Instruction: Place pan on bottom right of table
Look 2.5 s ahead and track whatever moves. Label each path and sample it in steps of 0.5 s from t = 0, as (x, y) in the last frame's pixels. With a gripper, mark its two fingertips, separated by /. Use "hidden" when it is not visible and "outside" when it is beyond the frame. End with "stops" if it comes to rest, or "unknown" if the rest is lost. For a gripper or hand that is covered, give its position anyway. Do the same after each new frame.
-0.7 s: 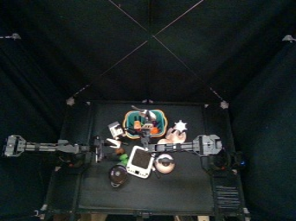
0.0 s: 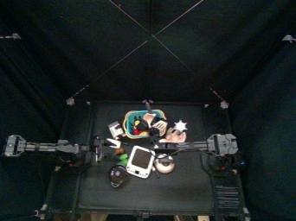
small pan with gray handle: (151, 119) (155, 137) (166, 149) (175, 165) (178, 173) (179, 177)
robot's right gripper: (153, 117)/(154, 117) (162, 132)/(163, 131) (173, 144)/(173, 144) (180, 161)/(181, 160) (184, 169)/(185, 168) (182, 176)/(185, 174)

